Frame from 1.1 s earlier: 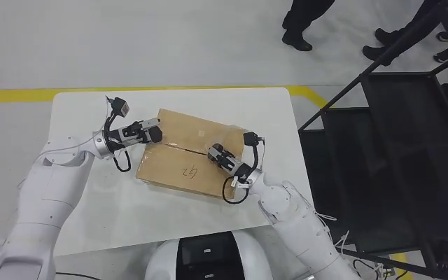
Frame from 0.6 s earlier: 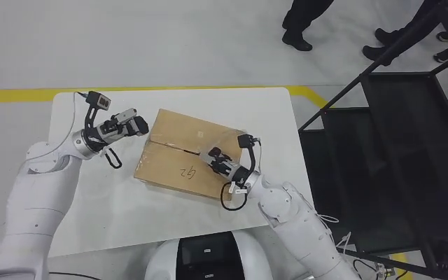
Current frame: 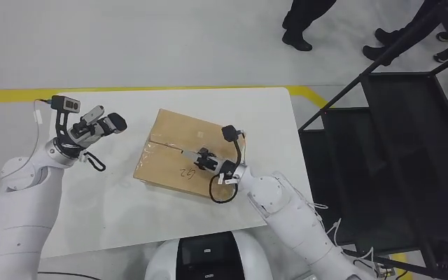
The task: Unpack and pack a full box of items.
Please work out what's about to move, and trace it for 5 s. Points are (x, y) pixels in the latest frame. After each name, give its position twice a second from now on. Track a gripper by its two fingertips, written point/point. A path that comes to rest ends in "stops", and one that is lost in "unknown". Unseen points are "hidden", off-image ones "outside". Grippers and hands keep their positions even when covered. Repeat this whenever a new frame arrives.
brown cardboard box: (191, 155) (191, 155) (191, 155) (191, 155) (191, 155) (204, 161) (211, 164) stops
robot's left gripper: (125, 117)/(99, 109) (129, 118)/(102, 108) (133, 117)/(108, 107) (133, 118)/(108, 109) (142, 125)/(135, 110) (166, 131)/(161, 116) (135, 114)/(116, 101) (119, 114)/(93, 104) (114, 115)/(86, 106) (113, 115)/(84, 107) (117, 115)/(87, 108)
robot's right gripper: (182, 152)/(198, 155) (191, 142)/(200, 148) (199, 150)/(208, 161) (200, 153)/(205, 162) (205, 151)/(209, 163) (203, 150)/(210, 164) (198, 148)/(209, 163) (179, 141)/(191, 157) (162, 133)/(177, 149) (145, 137)/(164, 151) (132, 136)/(149, 150)

